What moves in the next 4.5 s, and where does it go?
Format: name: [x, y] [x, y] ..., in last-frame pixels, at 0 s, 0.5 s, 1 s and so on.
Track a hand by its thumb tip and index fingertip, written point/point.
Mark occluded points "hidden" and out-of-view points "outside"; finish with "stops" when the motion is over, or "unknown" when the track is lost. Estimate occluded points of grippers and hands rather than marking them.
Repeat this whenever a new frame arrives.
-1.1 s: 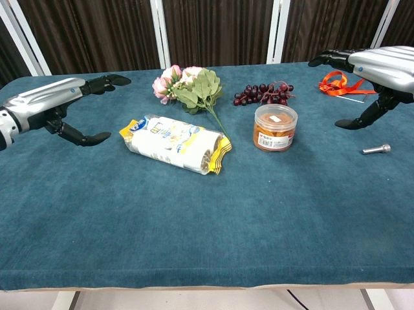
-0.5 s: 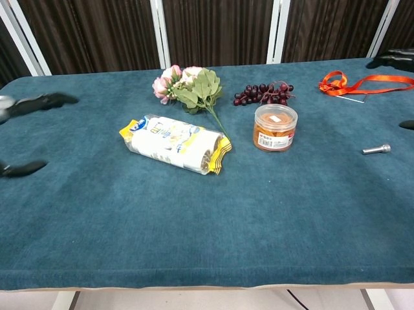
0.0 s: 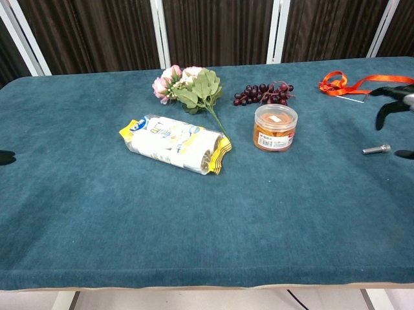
silver metal bolt: [377, 150] [377, 150] [377, 150] [379, 151] [373, 148] [367, 139] [368, 139] [368, 144] stops
left robot hand: [0, 226]/[15, 160] [0, 231]/[17, 165] [0, 230]/[15, 164] [0, 229]/[13, 163] [0, 228]/[12, 162] [0, 230]/[13, 163] [0, 233]/[16, 166] [0, 236]/[19, 169] [0, 233]/[17, 167] [0, 226]/[12, 159]
right robot hand: [395, 153]/[378, 129] [370, 153]/[361, 141] [369, 155]/[364, 147] [369, 156]/[367, 150] [367, 152]/[365, 146] [368, 140]/[366, 133] [370, 135]/[368, 129] [370, 139]/[368, 135] [376, 138]/[368, 123] [382, 136]/[366, 105]

